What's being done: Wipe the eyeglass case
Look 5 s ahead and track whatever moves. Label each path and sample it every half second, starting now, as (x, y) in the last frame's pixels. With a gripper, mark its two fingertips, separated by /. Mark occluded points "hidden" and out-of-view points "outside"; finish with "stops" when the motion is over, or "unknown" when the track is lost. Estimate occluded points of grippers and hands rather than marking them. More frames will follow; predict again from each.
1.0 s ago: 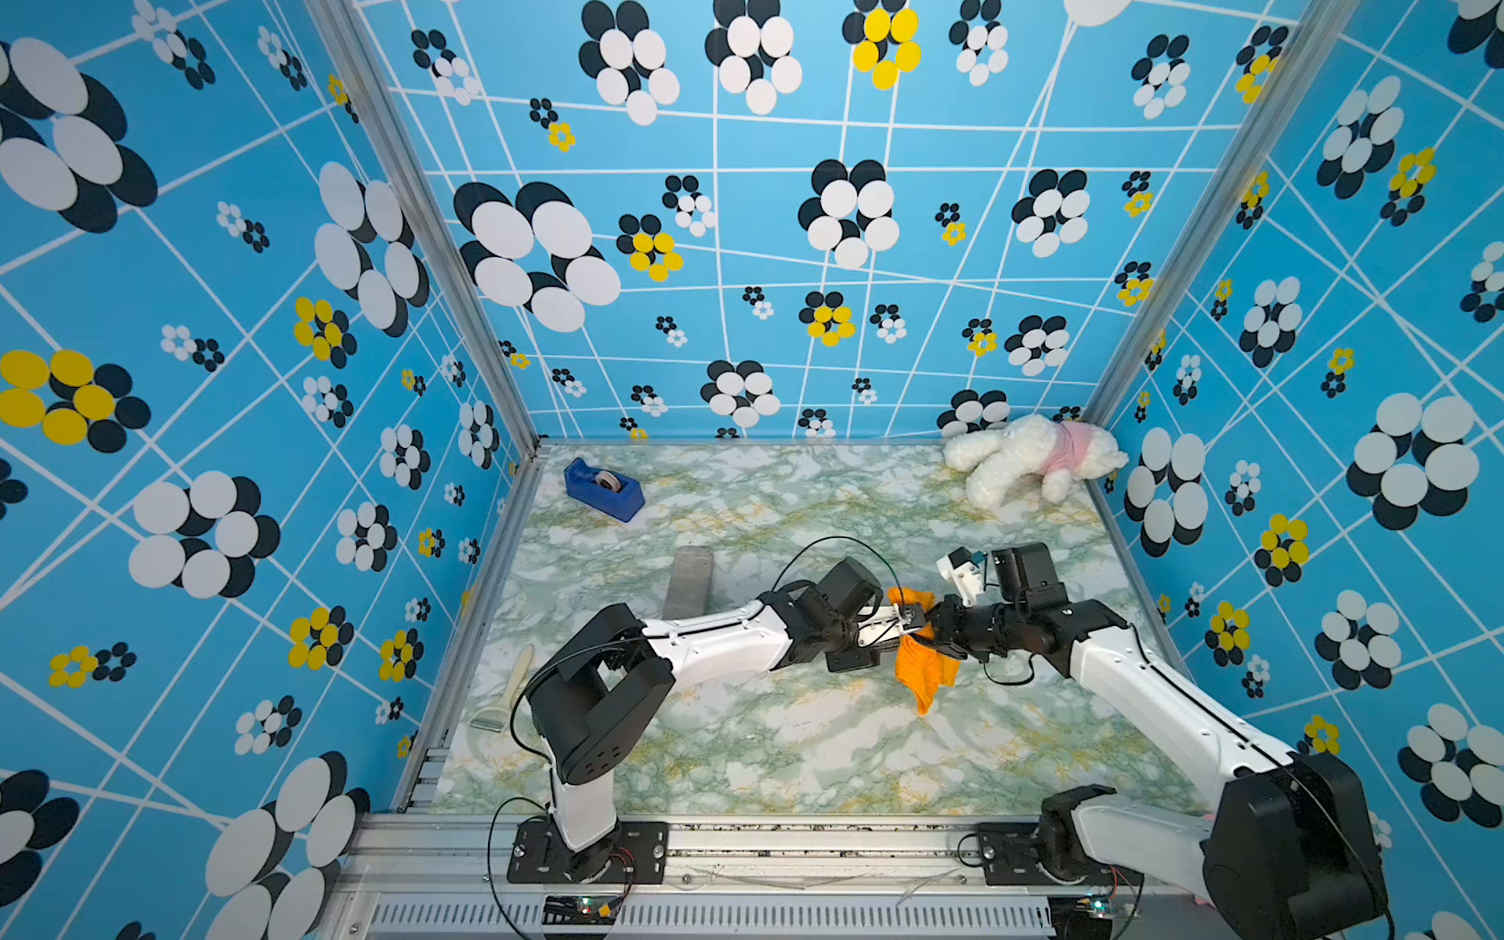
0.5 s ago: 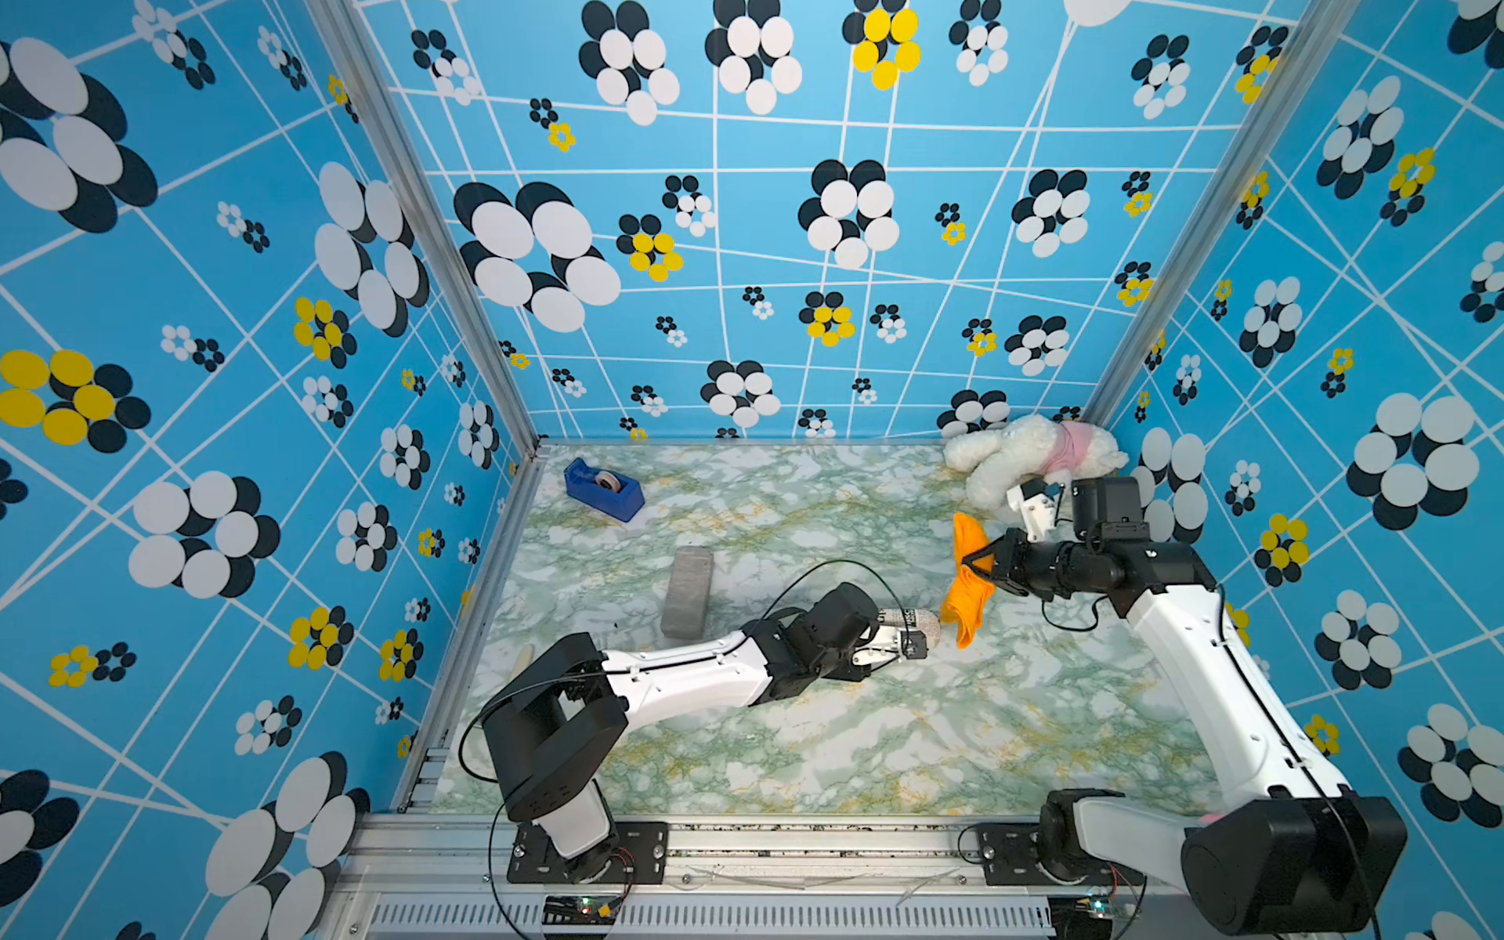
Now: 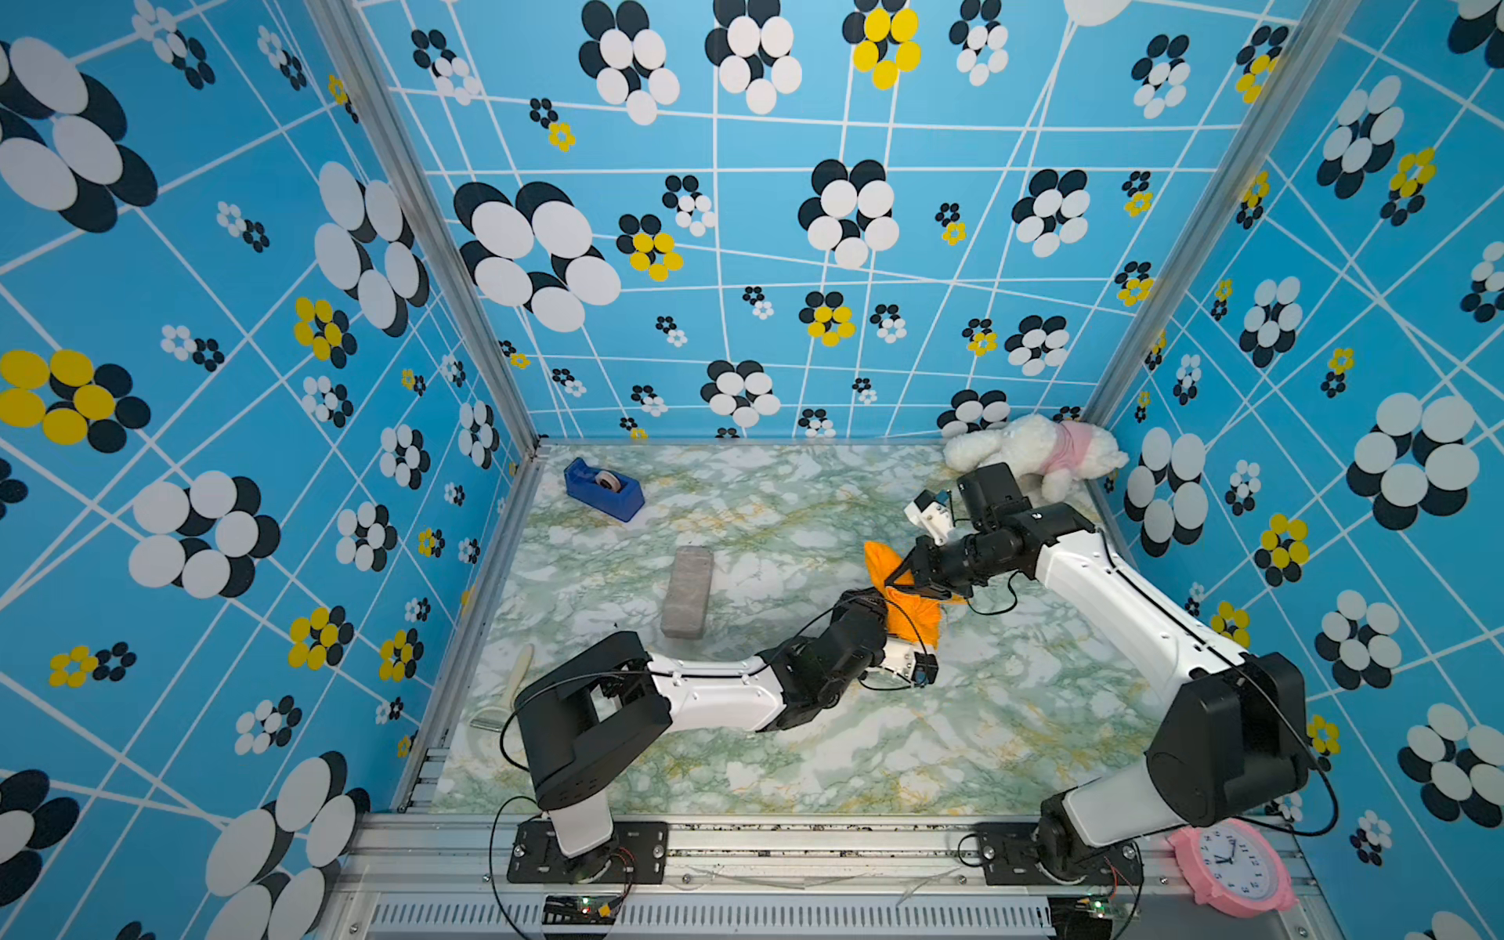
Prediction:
newspaper-print eyeglass case: (898, 660) (888, 637) (878, 614) (864, 608) (858, 609) (864, 609) (856, 592) (863, 595) (842, 574) (847, 552) (842, 559)
orange cloth: (905, 597) (917, 606) (929, 615) (912, 614) (895, 598) (894, 571) (911, 564) (885, 568) (905, 590) (871, 590) (881, 536)
robot's left gripper: (879, 590)/(871, 621) (871, 590)/(863, 619) (853, 587)/(867, 624) (847, 611)/(867, 630) (853, 620)/(871, 641) (852, 631)/(865, 656) (817, 601)/(836, 625) (828, 607)/(845, 635) (809, 588)/(829, 615) (811, 578)/(833, 602) (827, 555)/(850, 576)
robot's right gripper: (887, 586)/(890, 587) (940, 602)/(943, 603) (947, 601)/(950, 600) (880, 613)/(883, 611) (927, 573)/(931, 573) (899, 566)/(901, 566) (920, 564)/(922, 564) (887, 557)/(888, 558) (907, 579)/(908, 578) (889, 568)/(890, 569) (872, 523)/(871, 525)

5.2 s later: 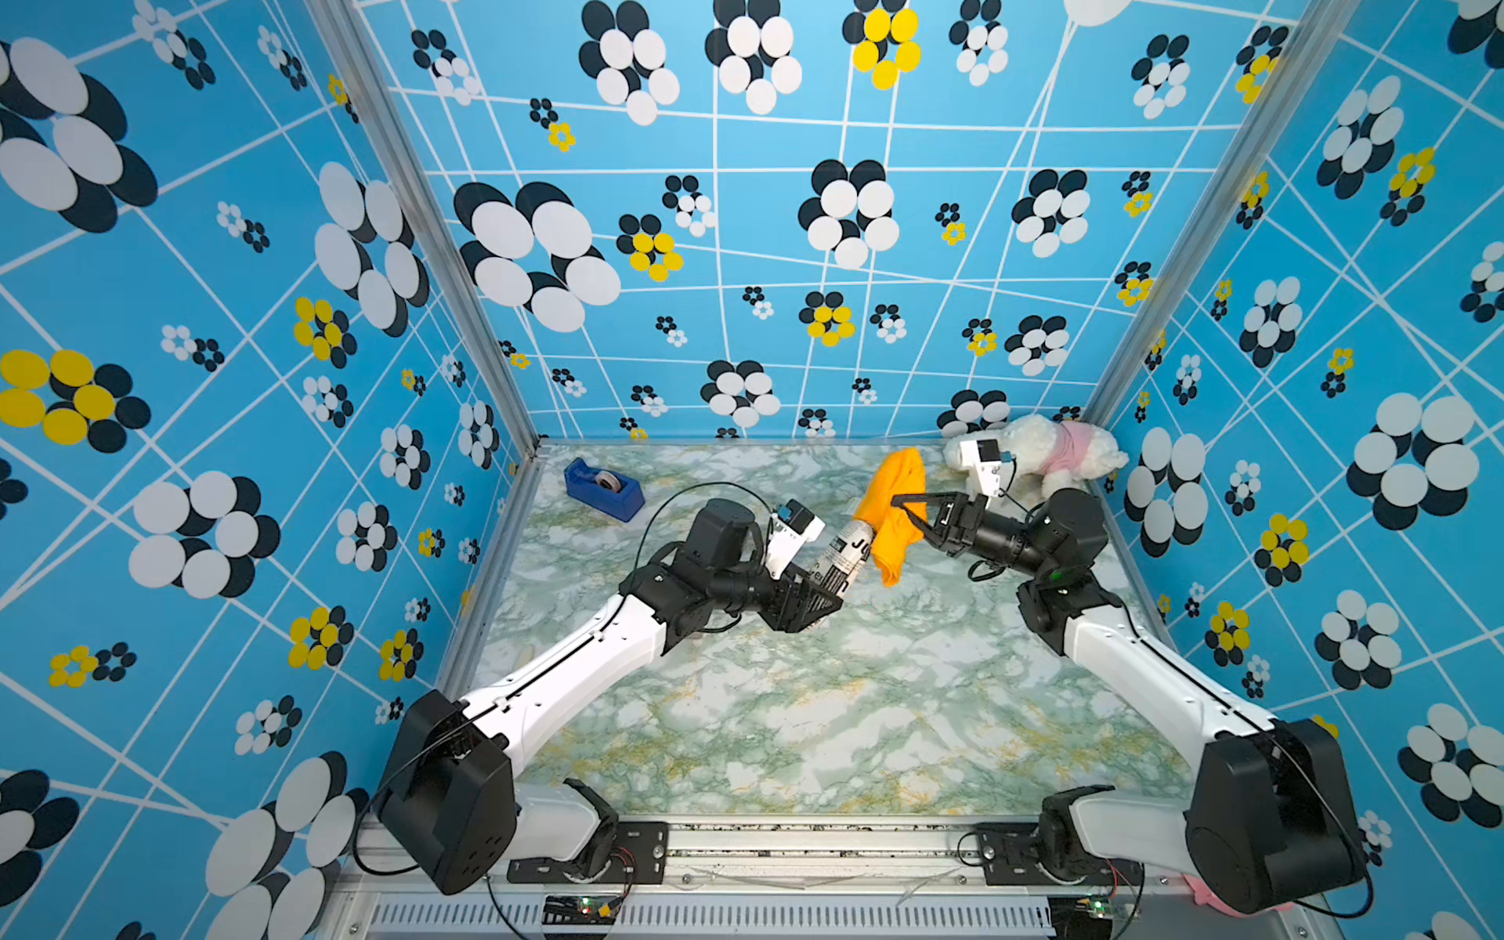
newspaper-print eyeglass case: (839, 566) (822, 571) (811, 558) (805, 574) (801, 589) stops
orange cloth: (891, 510) (925, 525) (964, 585) (980, 634) (965, 633) stops
robot's left gripper: (816, 584)/(839, 604) (793, 594)/(819, 612) (798, 568)/(824, 587) (783, 572)/(816, 584) (779, 601)/(813, 604) (782, 605)/(816, 608) (775, 596)/(830, 600) (680, 523)/(743, 524) (587, 602)/(649, 601) (605, 578)/(662, 580) (599, 565)/(656, 565)
robot's right gripper: (893, 500)/(892, 501) (917, 506)/(920, 506) (961, 580)/(965, 579) (953, 617)/(957, 617) (931, 619)/(949, 618) (930, 604)/(960, 602) (932, 591)/(966, 588) (949, 544)/(1012, 539) (981, 574)/(1044, 578) (984, 569)/(1043, 576) (986, 560)/(1044, 568)

